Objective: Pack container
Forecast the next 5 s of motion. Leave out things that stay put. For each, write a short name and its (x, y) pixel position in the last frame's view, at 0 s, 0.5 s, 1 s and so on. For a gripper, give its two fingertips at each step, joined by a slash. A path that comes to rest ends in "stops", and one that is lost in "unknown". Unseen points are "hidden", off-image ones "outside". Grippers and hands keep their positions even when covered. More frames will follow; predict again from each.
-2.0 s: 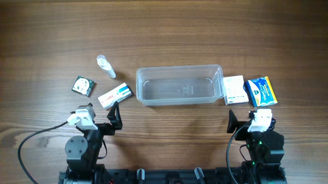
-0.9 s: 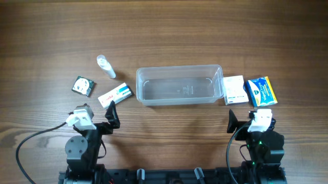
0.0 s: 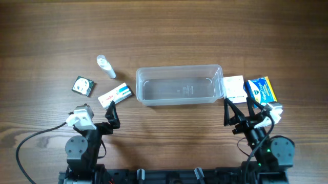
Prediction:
white flat box: (235, 90) (235, 90) (235, 90) (235, 90) (235, 90) (237, 91) (239, 92) (238, 92) (239, 88) (242, 77) (204, 74)
robot's right gripper: (227, 99)/(247, 97) (236, 73)/(263, 75) (234, 72)/(260, 79) (231, 88)/(254, 93) (226, 85)/(247, 89) (224, 87)/(246, 89) (227, 83)/(251, 85) (227, 87)/(250, 90) (229, 93)/(247, 96) (235, 76)/(254, 79) (196, 74)/(214, 74)

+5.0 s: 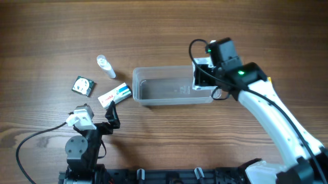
white flat box: (204, 74) (203, 85) stops
blue and yellow VapoDrops box: (262, 92) (262, 92) (262, 92) (262, 92) (262, 92) (262, 92) (260, 93) (258, 94) (255, 96) (256, 97) (252, 103)
robot's right gripper: (196, 74)/(214, 74) (195, 86)/(213, 86) (191, 77)/(216, 77) (242, 61)/(271, 69) (257, 84)/(283, 90) (254, 85)/(279, 89) (246, 84)/(269, 87) (243, 88)/(264, 93) (246, 82)/(269, 88) (246, 90)/(268, 96) (244, 96)/(260, 101)

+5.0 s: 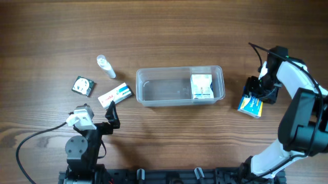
blue and yellow VapoDrops box: (252, 103) (224, 95) (197, 87) (182, 86) (183, 91) stops
robot's left gripper: (87, 105)/(112, 102) (87, 105)/(112, 102) (87, 105)/(112, 102) (87, 105)/(112, 102) (87, 105)/(112, 102) (87, 105)/(112, 102) (87, 105)/(112, 102) (88, 103)/(113, 101) (71, 102)/(98, 92) (76, 87)/(103, 78) (83, 95)/(110, 86)
robot's right gripper: (244, 96)/(260, 101) (244, 71)/(264, 75) (192, 64)/(210, 65) (173, 81)/(190, 81) (171, 84)/(195, 83) (181, 63)/(207, 64) (256, 55)/(287, 65) (251, 56)/(282, 66) (237, 57)/(265, 65) (230, 63)/(256, 70) (230, 63)/(256, 70)

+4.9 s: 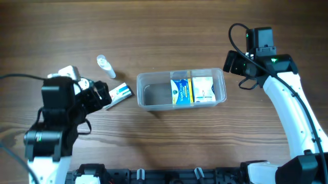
white Panadol box: (115, 96) (115, 96) (114, 97) (113, 99) (113, 101) (114, 101) (115, 100) (116, 100) (117, 101) (119, 104) (121, 94)
robot's left gripper: (80, 96)/(106, 86) (97, 91)/(120, 88) (104, 94)/(124, 97) (106, 92)/(124, 96) (107, 99)/(122, 101) (106, 104)/(122, 104) (106, 101)/(120, 98) (111, 99)/(122, 97) (111, 101)/(123, 98) (120, 100)/(126, 100) (116, 93)/(122, 93)

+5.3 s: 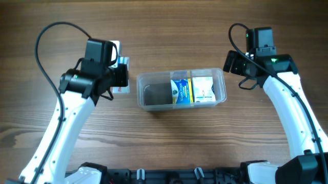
white Panadol box: (121, 75) hidden (162, 89) (162, 88) (161, 87) (160, 92) (159, 95) stops
robot's left gripper: (119, 71)/(126, 72) (160, 74)/(165, 81) (158, 78)/(162, 88) (158, 81)/(161, 89) (170, 76)/(171, 77) (166, 85)/(167, 86) (166, 77)/(170, 78) (158, 92)/(162, 93) (158, 93)/(164, 95) (155, 93)/(163, 95) (156, 99)/(166, 102)

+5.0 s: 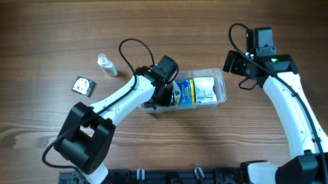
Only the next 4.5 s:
white Panadol box: (159, 97) hidden hidden (160, 82) stops
small dark box with round white label: (83, 86) (83, 86) (83, 86) (83, 86) (83, 86) (83, 86) (83, 86) (83, 86) (84, 87) (87, 91)
robot's left gripper: (156, 99)/(166, 102) (159, 91)/(170, 93) (158, 83)/(170, 86) (154, 73)/(178, 79) (81, 70)/(113, 64) (49, 88)/(72, 69) (71, 88)/(90, 78) (73, 77)/(92, 73) (77, 83)/(96, 80) (81, 87)/(95, 84)

